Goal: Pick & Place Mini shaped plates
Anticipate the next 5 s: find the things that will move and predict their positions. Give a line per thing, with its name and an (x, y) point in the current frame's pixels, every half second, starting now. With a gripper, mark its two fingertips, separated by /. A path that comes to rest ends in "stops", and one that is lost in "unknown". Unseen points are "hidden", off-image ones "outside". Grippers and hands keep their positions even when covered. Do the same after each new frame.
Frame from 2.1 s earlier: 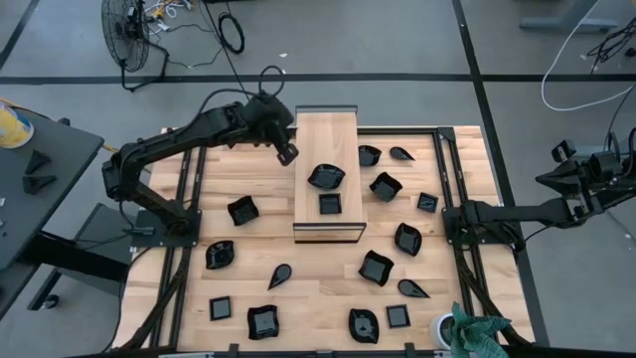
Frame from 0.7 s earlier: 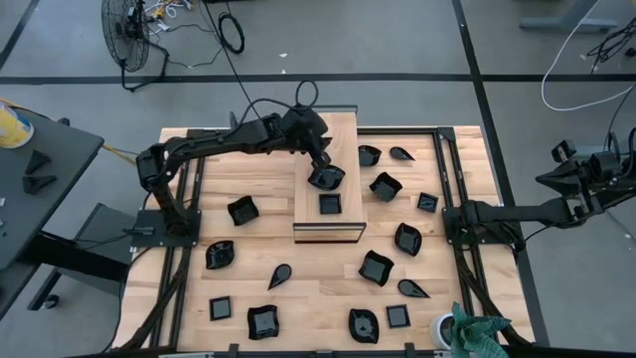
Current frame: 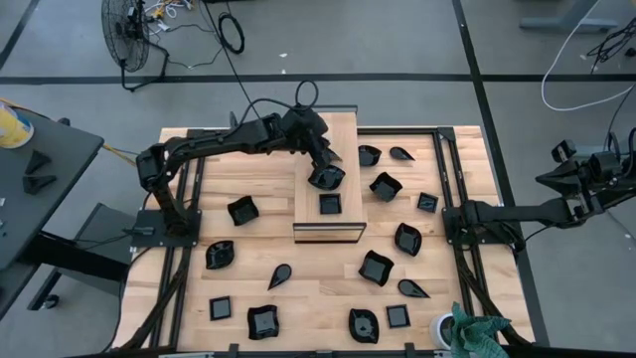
robot's left gripper: (329, 141)/(330, 143) (325, 139)/(326, 141) (325, 143)/(325, 144) (328, 153)/(328, 153) (327, 151)/(327, 151) (324, 146)/(324, 146) (324, 143)/(324, 143) (325, 139)/(325, 140) (304, 149)/(305, 152) (269, 166)/(274, 177) (252, 196)/(259, 209)

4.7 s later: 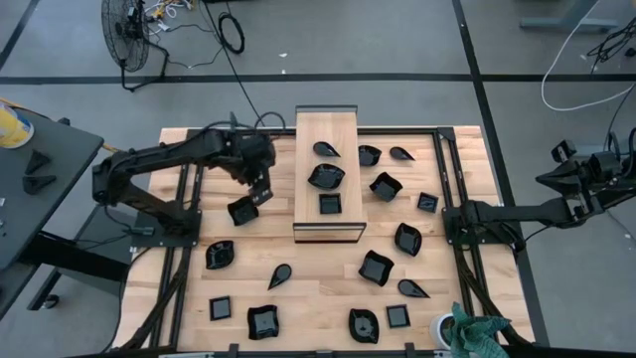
black wavy square dish: (242, 211) (242, 211) (242, 211) (242, 211) (242, 210) (241, 210) (241, 209) (241, 202) (240, 189) (246, 172) (263, 145)
robot's left gripper: (261, 176)/(268, 189) (246, 206)/(253, 219) (243, 213)/(250, 225) (244, 214)/(251, 226) (243, 216)/(249, 228) (245, 221)/(248, 226) (247, 223)/(248, 225) (247, 223)/(247, 223) (241, 216)/(241, 217) (245, 193)/(245, 193) (260, 153)/(260, 153)

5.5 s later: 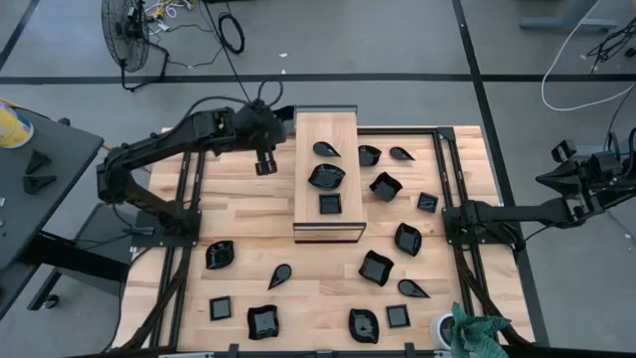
black wavy square dish: (279, 119) (300, 104) (318, 102) (324, 112) (325, 118) stops
robot's left gripper: (280, 137)/(280, 137) (300, 114)/(300, 114) (320, 117)/(320, 117) (323, 127)/(323, 127) (324, 130)/(324, 130) (322, 131)/(322, 131) (321, 132)/(321, 132) (322, 131)/(322, 134) (323, 130)/(323, 137) (322, 124)/(323, 136) (321, 109)/(323, 122)

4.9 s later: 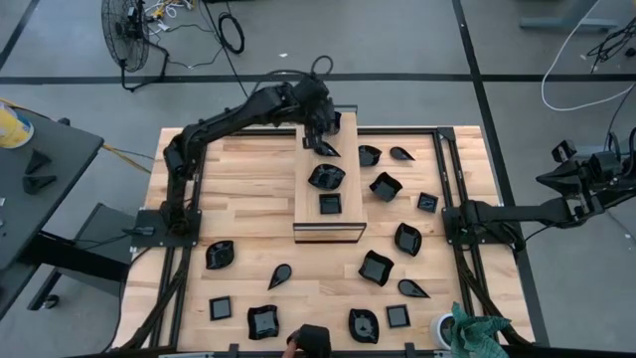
robot's left gripper: (323, 112)/(324, 125) (302, 117)/(304, 131) (271, 139)/(276, 151) (270, 164)/(277, 175) (257, 197)/(265, 207) (237, 233)/(247, 241) (227, 254)/(239, 260) (229, 258)/(240, 264) (227, 258)/(238, 264) (229, 260)/(234, 263) (231, 261)/(232, 262)

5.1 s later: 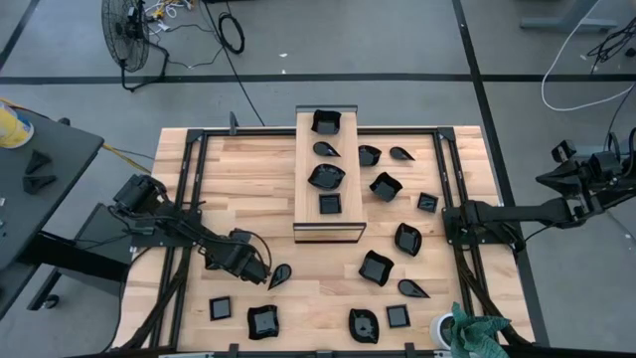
black leaf-shaped dish: (219, 256) (228, 252) (241, 232) (264, 198) (289, 172) (310, 164) (320, 167) (322, 171) (323, 173) stops
robot's left gripper: (231, 262)/(232, 262) (241, 264)/(241, 264) (246, 241)/(246, 241) (267, 207)/(267, 207) (299, 180)/(299, 180) (316, 177)/(316, 177) (328, 177)/(328, 177) stops

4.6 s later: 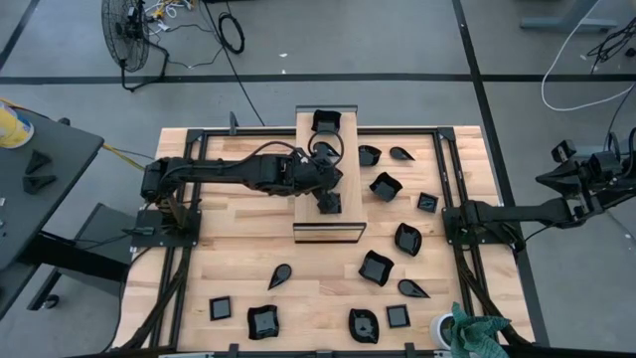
robot's left gripper: (327, 175)/(330, 179) (326, 173)/(328, 177) (293, 183)/(296, 190) (276, 198)/(281, 206) (271, 215)/(279, 226) (267, 231)/(265, 247) (298, 235)/(293, 249) (322, 233)/(320, 249) (322, 249)/(312, 260) (304, 287)/(291, 287) (299, 294)/(286, 293)

